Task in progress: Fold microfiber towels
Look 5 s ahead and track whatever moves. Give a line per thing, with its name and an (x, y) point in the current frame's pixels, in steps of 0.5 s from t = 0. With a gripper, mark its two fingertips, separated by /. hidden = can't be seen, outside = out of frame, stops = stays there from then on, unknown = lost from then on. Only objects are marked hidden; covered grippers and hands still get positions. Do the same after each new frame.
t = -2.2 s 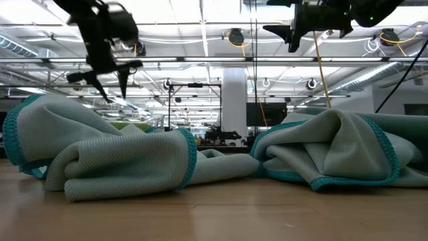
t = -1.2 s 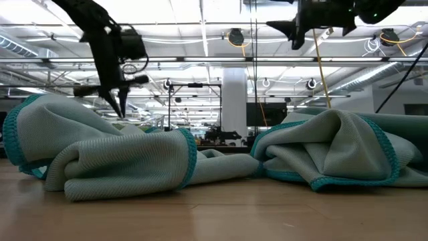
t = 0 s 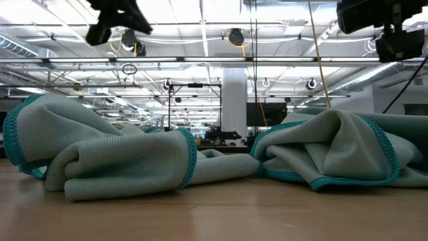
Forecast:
green microfiber towel: hidden hidden hidden hidden hidden hidden hidden (362, 58) (334, 65) (305, 72) (281, 74)
robot's left gripper: (153, 34)/(155, 32) (198, 17)/(200, 15) (218, 10)/(221, 6) (220, 11)/(222, 8) (223, 11)/(225, 8) (222, 12)/(225, 9) (223, 12)/(225, 9) (222, 13)/(224, 10) (232, 1)/outside outside outside
robot's right gripper: outside/(401, 44) outside/(414, 64) outside outside outside outside outside outside outside outside (292, 7)/(292, 7)

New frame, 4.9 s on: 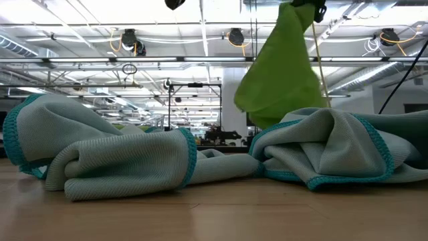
green microfiber towel: (282, 77) (278, 63) (282, 51) (288, 39) (305, 40) (299, 39) (298, 38) (301, 39) (301, 39) (300, 38) (291, 38)
robot's left gripper: outside outside outside outside outside outside outside outside outside (259, 37)/(269, 14) (267, 38)/(268, 36)
robot's right gripper: (292, 7)/(292, 7) outside outside outside outside outside outside outside outside outside outside

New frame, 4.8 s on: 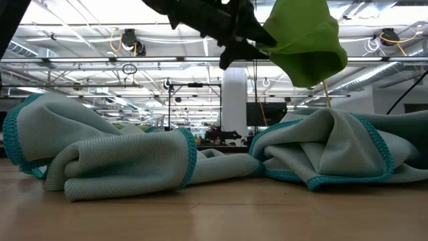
green microfiber towel: (303, 39) (274, 37) (171, 66) (181, 77) (185, 75) (190, 73) (192, 72) (193, 72) (196, 72) (197, 75) (198, 78)
robot's left gripper: (269, 55)/(275, 42) (234, 8)/(234, 8) outside outside outside outside outside outside outside stops
robot's right gripper: outside outside (299, 17)/(298, 24) (287, 46)/(285, 55) (286, 33)/(282, 42) (264, 15)/(259, 38) (249, 18)/(245, 50) (234, 33)/(237, 57) (217, 53)/(228, 68) (221, 67)/(233, 81) (233, 87)/(240, 93)

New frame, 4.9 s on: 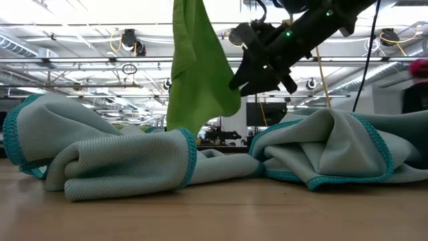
green microfiber towel: (199, 78) (197, 79) (196, 80) (197, 80) (204, 82) (226, 74) (259, 64) (275, 73) (259, 79) (268, 90) (277, 101)
robot's left gripper: outside outside outside outside outside outside outside outside outside (207, 45)/(207, 45) (200, 54)/(200, 54)
robot's right gripper: (232, 86)/(240, 92) (235, 93)/(242, 98) (227, 100)/(232, 104) (223, 96)/(235, 106) (231, 95)/(231, 95) (282, 44)/(282, 44) (301, 23)/(301, 23) (318, 17)/(318, 17) (308, 36)/(308, 36) (301, 65)/(301, 65) (339, 66)/(339, 66)

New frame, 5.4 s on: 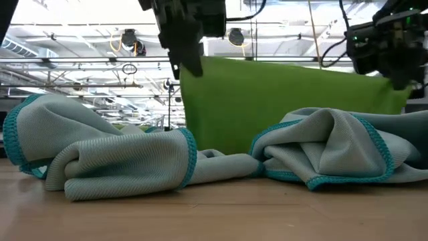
green microfiber towel: (284, 110) (278, 123) (272, 133) (267, 138) (266, 142) stops
robot's left gripper: (197, 74)/(197, 73) (197, 103)/(197, 103) (203, 123)/(203, 123) (203, 128)/(203, 128) (202, 128)/(203, 128) (175, 126)/(188, 121) (185, 115)/(194, 108) (185, 114)/(194, 108) (189, 114)/(198, 107) (239, 89)/(250, 77) (277, 35)/(287, 16)
robot's right gripper: (401, 87)/(401, 87) (378, 112)/(378, 112) (352, 128)/(352, 128) (337, 133)/(341, 135) (332, 128)/(341, 133) (341, 106)/(351, 114) (353, 93)/(361, 102) (358, 84)/(361, 92) (359, 79)/(362, 88) (352, 77)/(356, 87) (347, 75)/(354, 85)

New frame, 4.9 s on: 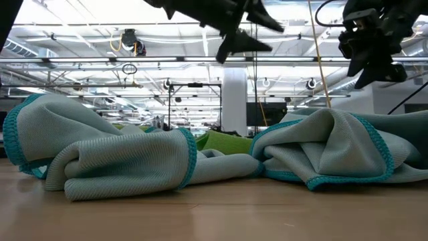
green microfiber towel: (266, 145) (266, 145) (266, 145) (266, 145) (266, 145) (266, 145) (266, 145) (265, 145) (265, 145) (260, 143) (255, 141)
robot's left gripper: (272, 48)/(282, 30) (279, 9)/outside (234, 34)/(241, 18) (177, 75)/(187, 65) (165, 106)/(186, 96) (181, 138)/(206, 124) (185, 155)/(213, 142) (196, 158)/(214, 148) (205, 145)/(207, 144) (203, 142)/(203, 141) (205, 131)/(206, 130)
robot's right gripper: (348, 75)/(355, 85) (342, 60)/(348, 71) (335, 53)/(342, 64) (326, 59)/(333, 70) (319, 59)/(326, 70) (321, 58)/(328, 69) (321, 58)/(328, 69) (322, 57)/(328, 68) (267, 62)/(272, 75) (223, 91)/(231, 108) (214, 120)/(218, 137)

